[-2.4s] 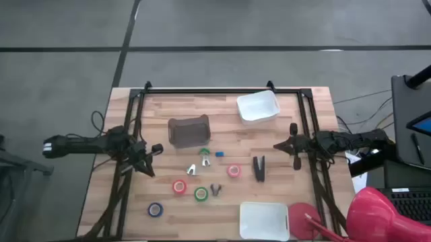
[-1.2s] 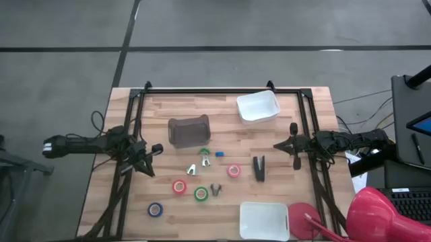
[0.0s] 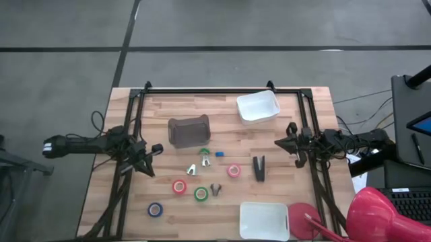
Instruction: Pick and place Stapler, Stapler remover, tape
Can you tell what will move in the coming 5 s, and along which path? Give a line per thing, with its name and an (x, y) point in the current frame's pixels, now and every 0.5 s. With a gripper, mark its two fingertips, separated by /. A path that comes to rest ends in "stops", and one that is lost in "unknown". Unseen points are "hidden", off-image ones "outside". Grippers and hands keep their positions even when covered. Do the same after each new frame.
pink tape roll: (234, 171) (234, 171) (234, 171) (234, 171) (234, 171) hidden hidden hidden hidden hidden (198, 132)
robot's right gripper: (274, 142)/(274, 142) (267, 145)/(267, 145) (257, 146)/(257, 146) (238, 152)/(239, 149) (231, 159)/(235, 152) (232, 167)/(235, 160) (235, 167)/(237, 161) (235, 168)/(236, 166) (230, 167)/(231, 165) (209, 139)/(209, 137) (202, 125)/(204, 124)

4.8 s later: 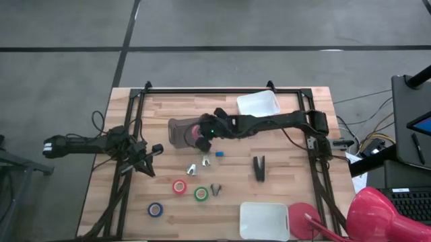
robot's right gripper: (201, 127)/(202, 126) (202, 128)/(203, 126) (201, 130)/(204, 127) (200, 135)/(204, 127) (216, 157)/(220, 149) (246, 159)/(252, 153) (256, 162)/(263, 157) (259, 166)/(266, 163) (261, 163)/(265, 161) (265, 159)/(266, 158) (259, 132)/(260, 132)

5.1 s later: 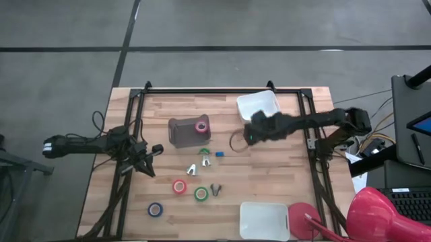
robot's right gripper: (259, 125)/(260, 124) (264, 103)/(265, 103) (264, 103)/(265, 103) (263, 107)/(264, 106) (260, 107)/(265, 104) (233, 121)/(237, 115) (218, 148)/(219, 141) (217, 155)/(218, 148) (217, 153)/(217, 147) (224, 149)/(225, 143) (226, 149)/(228, 144)

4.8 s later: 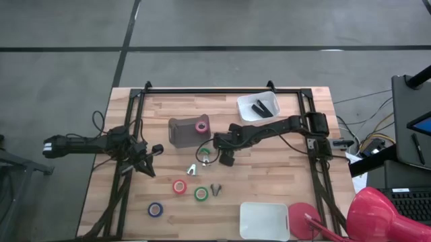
robot's right gripper: (224, 149)/(226, 143) (226, 148)/(227, 145) (227, 146)/(227, 146) (245, 124)/(245, 124) (258, 112)/(258, 112) (269, 107)/(269, 107) (267, 110)/(267, 110) (264, 112)/(268, 109) (250, 114)/(256, 110) (246, 128)/(250, 123) (255, 147)/(259, 141)

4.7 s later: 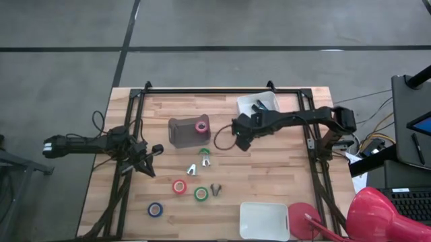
robot's right gripper: (247, 134)/(251, 129) (255, 154)/(259, 149) (259, 168)/(261, 163) (260, 157)/(261, 152) (271, 139)/(272, 136) (269, 128)/(270, 126) (268, 121)/(269, 120) (262, 118)/(263, 117) (254, 121)/(254, 120) (254, 116)/(255, 115) (257, 118)/(261, 112)

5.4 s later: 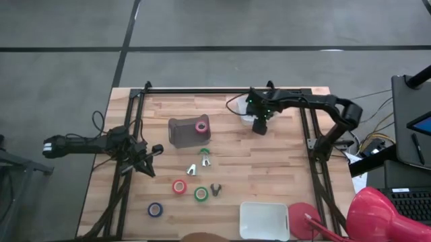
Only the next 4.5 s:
black stapler: hidden hidden hidden (260, 105) (253, 102) (247, 109) (246, 117) (245, 122) hidden hidden
deep white plastic bin: (258, 108) (259, 109) (261, 106) (257, 101) (251, 99) (246, 103) (247, 108) (251, 113) (254, 114) (251, 110)
robot's right gripper: (256, 124)/(258, 117) (260, 124)/(260, 123) (262, 119)/(262, 119) (262, 109)/(262, 109) (258, 106)/(258, 106) (255, 105)/(255, 105) (252, 111)/(252, 111) (251, 128)/(252, 128) (246, 129)/(246, 129) (238, 120)/(238, 120)

